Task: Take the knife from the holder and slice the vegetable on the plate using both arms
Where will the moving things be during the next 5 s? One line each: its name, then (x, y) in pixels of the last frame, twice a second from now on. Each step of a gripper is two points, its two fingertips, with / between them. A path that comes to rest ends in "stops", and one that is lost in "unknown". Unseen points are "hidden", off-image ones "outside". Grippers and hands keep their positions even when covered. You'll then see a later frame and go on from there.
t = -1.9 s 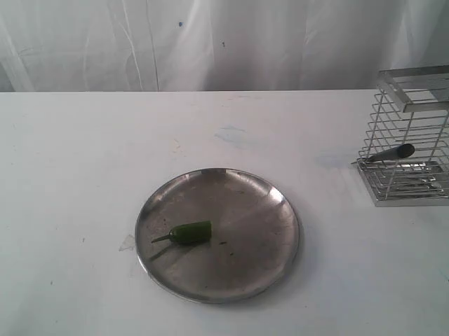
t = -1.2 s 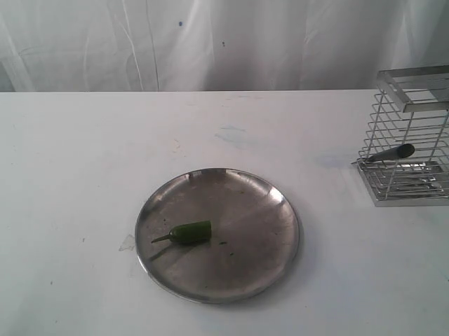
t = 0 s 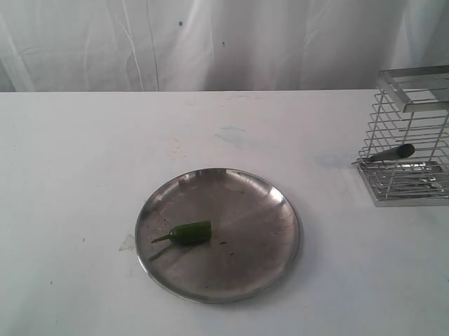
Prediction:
black knife: (387, 155) (387, 155) (387, 155) (386, 155) (386, 155) (390, 151) (410, 129) (417, 93) (300, 100) (270, 141) (269, 186)
robot's right gripper: outside (409, 152)/(420, 152) (384, 140)/(423, 139) (367, 162)/(400, 154) (375, 167)/(396, 162) (391, 163)/(410, 160) (412, 124)/(433, 122) (441, 78)/outside (340, 81)/(355, 79) (295, 149)/(303, 133) (305, 175)/(316, 162)

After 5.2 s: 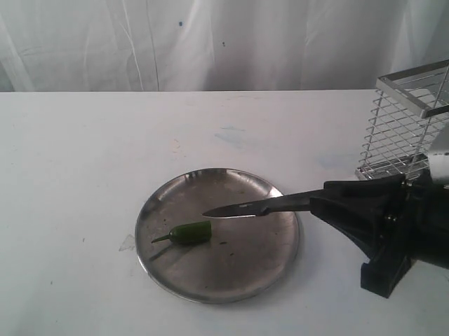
black knife: (276, 204) (283, 180) (285, 173) (303, 151) (332, 144) (308, 173) (284, 202) (272, 227) (271, 239) (270, 248) (270, 248)
robot's right gripper: (305, 202)/(317, 189) (302, 174)/(314, 166) (304, 166)/(316, 160) (328, 134)/(343, 136) (341, 118)/(360, 119) (300, 150)/(317, 146) (295, 206)/(310, 201) (290, 250)/(304, 246) (289, 275)/(314, 267) (293, 259)/(320, 257) (271, 149)/(293, 152)

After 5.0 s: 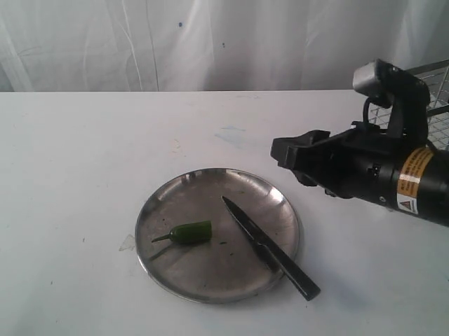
black knife: (270, 248) (270, 248) (270, 248) (270, 248) (270, 248) (270, 248) (266, 249) (257, 242) (251, 228) (259, 194) (263, 207)
robot's right gripper: (271, 149)/(293, 152) (299, 136)/(324, 136) (273, 187)/(284, 184) (286, 238)/(295, 235) (279, 259)/(306, 253) (272, 283)/(297, 281) (258, 291)/(278, 293) (261, 305)/(268, 307) (266, 271)/(273, 271) (281, 236)/(289, 233) (286, 261)/(296, 256)

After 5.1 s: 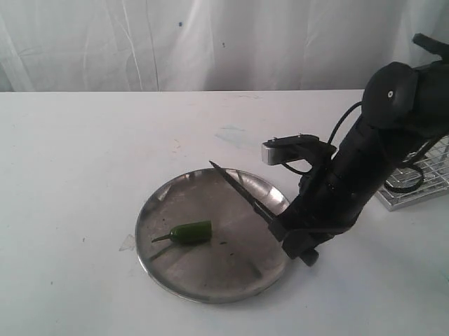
black knife: (264, 212) (265, 218) (268, 226) (268, 224) (271, 221) (285, 209) (285, 207) (285, 205) (285, 205) (275, 208) (233, 205)
green vegetable with stem: (188, 233) (188, 233) (188, 233) (188, 233) (188, 233) (188, 233) (190, 226) (192, 218) stops
robot's left gripper: outside (38, 76)/(40, 76) (182, 191)/(182, 194) (137, 232)/(138, 235) (145, 225)/(145, 262) (166, 202)/(176, 239) (184, 217)/(188, 255) (196, 203)/(205, 223) (187, 203)/(197, 222) (184, 164)/(198, 190) (149, 156)/(150, 158)
robot's right gripper: (284, 257)/(295, 252) (283, 265)/(294, 260) (292, 269)/(302, 263) (291, 265)/(301, 260) (291, 261)/(301, 256) (302, 247)/(313, 243) (300, 242)/(311, 237) (299, 241)/(310, 237) (300, 240)/(311, 236) (300, 245)/(312, 241) (245, 245)/(258, 240)

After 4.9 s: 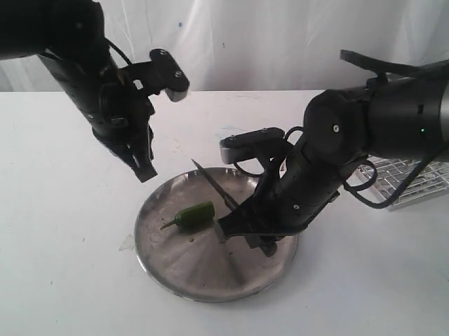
black knife: (232, 205) (231, 212) (226, 223) (227, 229) (227, 229) (226, 231) (225, 236) (227, 241) (233, 223) (249, 202) (224, 213)
robot's left gripper: (146, 156)/(148, 158) (165, 131)/(167, 132) (169, 125)/(171, 126) (179, 154)/(181, 155) (196, 156)/(198, 156) (209, 171)/(211, 172) (207, 187)/(209, 188) (204, 157)/(205, 158) (171, 149)/(173, 150) (168, 155)/(170, 156) (169, 158)/(171, 159)
robot's right gripper: (247, 246)/(260, 241) (238, 260)/(252, 256) (232, 266)/(246, 262) (235, 272)/(249, 267) (235, 272)/(249, 267) (234, 272)/(248, 268) (235, 278)/(249, 274) (239, 285)/(252, 280) (246, 267)/(259, 261) (265, 240)/(278, 233) (239, 258)/(253, 252)

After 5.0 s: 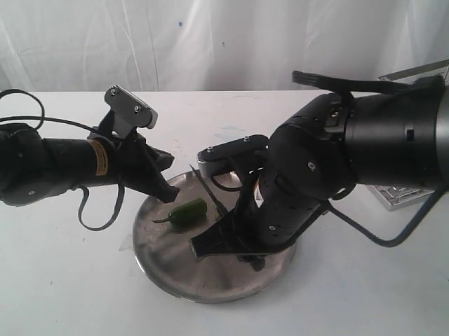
black knife: (224, 213) (223, 229) (224, 229) (223, 227) (222, 228) (223, 230) (224, 230) (223, 229) (223, 230) (220, 233) (222, 244)
green vegetable with stem: (185, 212) (185, 212) (185, 212) (185, 212) (185, 212) (187, 209) (189, 211) (190, 216) (189, 217) (186, 223) (182, 225)
robot's left gripper: (169, 158)/(171, 159) (183, 163)/(185, 164) (184, 164)/(186, 165) (185, 164)/(186, 165) (187, 165)/(189, 165) (190, 178)/(192, 178) (199, 179)/(201, 179) (193, 161)/(195, 162) (201, 164)/(202, 164) (193, 188)/(195, 189) (192, 189)/(194, 190)
robot's right gripper: (239, 258)/(253, 252) (236, 273)/(249, 267) (236, 272)/(250, 265) (238, 268)/(250, 261) (236, 269)/(249, 263) (234, 271)/(247, 265) (236, 273)/(250, 267) (234, 272)/(248, 266) (234, 272)/(248, 266) (233, 271)/(246, 265) (237, 289)/(250, 282)

